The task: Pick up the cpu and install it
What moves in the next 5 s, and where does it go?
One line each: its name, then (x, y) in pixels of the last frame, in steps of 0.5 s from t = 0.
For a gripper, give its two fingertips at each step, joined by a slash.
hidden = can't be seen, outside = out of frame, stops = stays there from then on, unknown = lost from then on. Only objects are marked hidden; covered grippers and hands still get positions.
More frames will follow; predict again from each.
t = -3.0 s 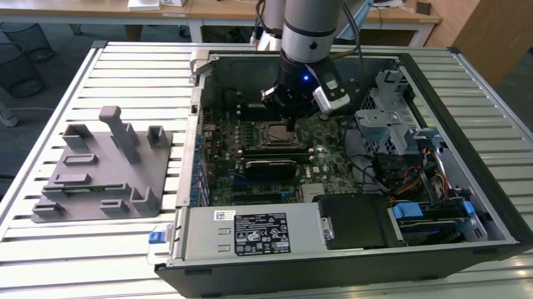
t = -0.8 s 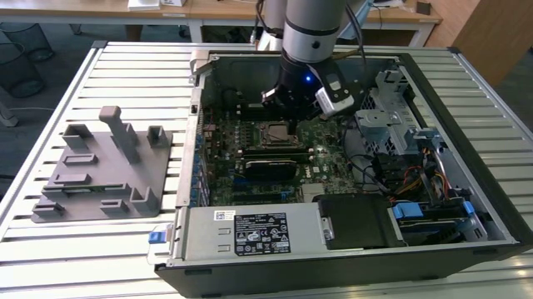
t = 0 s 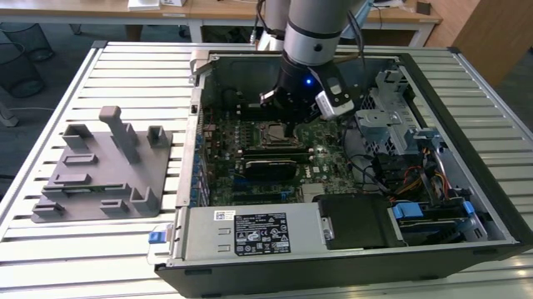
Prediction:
gripper: (287, 139)/(287, 139) (284, 142)/(284, 142) (276, 144)/(276, 144) stops

